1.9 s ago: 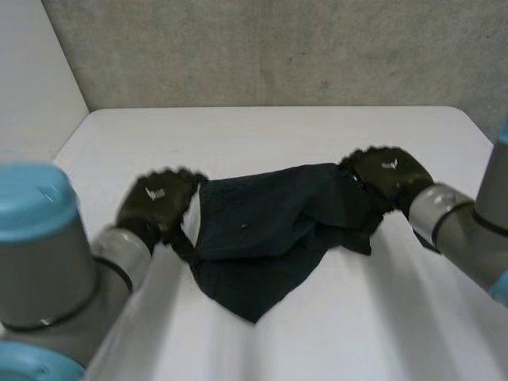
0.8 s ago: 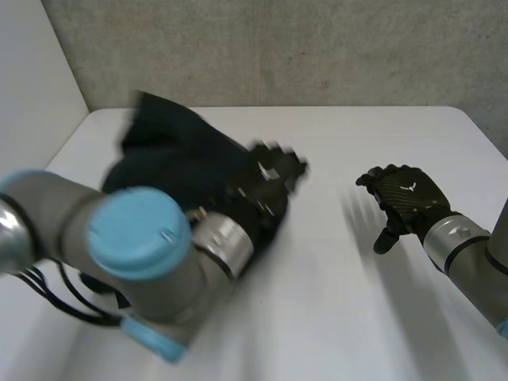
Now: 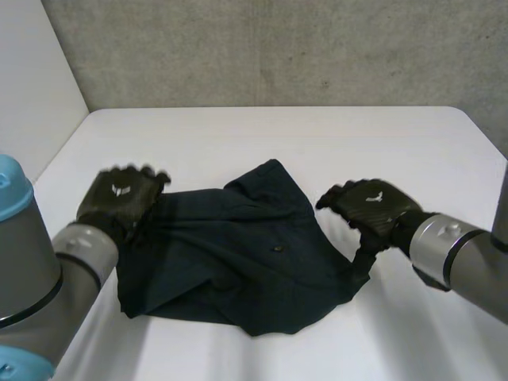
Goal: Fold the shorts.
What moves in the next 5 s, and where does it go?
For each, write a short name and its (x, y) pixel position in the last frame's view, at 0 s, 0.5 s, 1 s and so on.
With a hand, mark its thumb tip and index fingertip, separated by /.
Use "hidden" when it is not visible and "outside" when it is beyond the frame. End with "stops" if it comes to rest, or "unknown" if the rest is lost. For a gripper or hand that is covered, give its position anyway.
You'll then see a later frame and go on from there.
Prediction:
dark shorts: (242, 256) (238, 254) (235, 258) (232, 264) (226, 240) (197, 62) (228, 130) (250, 197) (250, 203) (239, 185) (219, 143)
left black robot hand: (144, 254)/(167, 178) (157, 284)/(171, 236) (152, 272)/(163, 233) (139, 260)/(150, 221) (129, 250)/(139, 210) outside (183, 237)/(193, 190) (176, 244)/(187, 198) (165, 256)/(175, 210) (137, 208)/(146, 165) (97, 84)/(103, 48)
right black robot hand: (357, 275)/(318, 206) (359, 290)/(329, 243) (338, 275)/(314, 235) (308, 259)/(285, 217) (283, 246)/(261, 202) outside (321, 244)/(306, 208) (326, 247)/(310, 208) (334, 252)/(319, 209) (352, 213)/(334, 169) (379, 114)/(356, 75)

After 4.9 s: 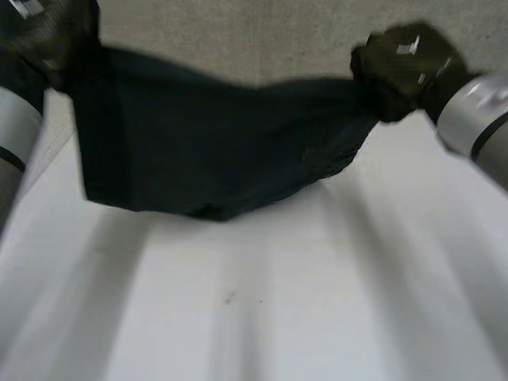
dark shorts: (214, 135) (235, 127) (245, 103) (257, 192) (271, 257) (280, 232) (290, 216) (290, 216) (298, 220) (306, 232) (293, 236)
left black robot hand: (89, 75)/(95, 40) (118, 107)/(124, 70) outside (175, 221)/(183, 185) (180, 311)/(184, 283) (203, 198)/(212, 163) (226, 173)/(239, 120) (206, 217)/(222, 144) (196, 232)/(208, 155) (195, 206)/(205, 123) (222, 209)/(232, 136)
right black robot hand: (379, 115)/(357, 75) (379, 110)/(353, 73) outside (365, 210)/(343, 177) (391, 303)/(363, 270) (379, 225)/(360, 194) (367, 200)/(354, 158) (387, 251)/(371, 198) (399, 232)/(384, 196) (346, 207)/(317, 164) (305, 243)/(268, 186)

